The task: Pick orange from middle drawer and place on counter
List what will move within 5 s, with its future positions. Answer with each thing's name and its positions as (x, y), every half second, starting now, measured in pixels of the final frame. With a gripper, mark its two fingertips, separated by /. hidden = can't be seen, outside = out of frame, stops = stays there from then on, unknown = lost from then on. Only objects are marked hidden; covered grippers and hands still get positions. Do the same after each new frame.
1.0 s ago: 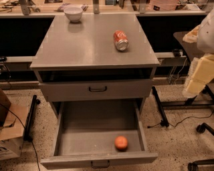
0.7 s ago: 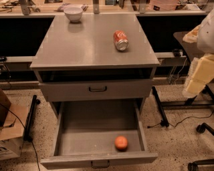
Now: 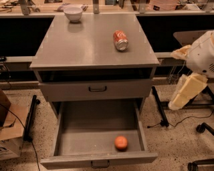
gripper with cream fingers: (171, 54)/(171, 107) (161, 66)/(161, 114) (151, 78)/(150, 122) (143, 88)/(141, 128) (139, 96)/(134, 132) (135, 103)/(128, 136) (129, 111)/(122, 141) (123, 118)/(116, 146) (122, 124)/(115, 149) (125, 127)/(117, 150) (124, 131)/(117, 150)

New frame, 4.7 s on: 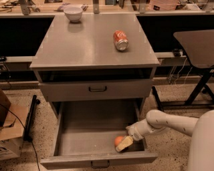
orange: (121, 142) (120, 143) (120, 143) (117, 142) (118, 128) (118, 106) (116, 75) (116, 72) (116, 68) (104, 58) (95, 49)
gripper with cream fingers: (126, 128)/(117, 150) (124, 132)/(117, 150) (122, 137)/(117, 150) (119, 135)/(114, 148) (119, 121)/(115, 135) (119, 98)/(115, 115) (117, 65)/(114, 86) (116, 61)/(113, 82) (116, 58)/(113, 77) (104, 48)/(101, 67) (95, 39)/(91, 58)

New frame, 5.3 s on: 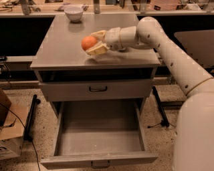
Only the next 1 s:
orange: (89, 44) (91, 41) (94, 40)
gripper with cream fingers: (90, 34)/(86, 52) (92, 32)/(87, 49) (96, 32)/(90, 48)

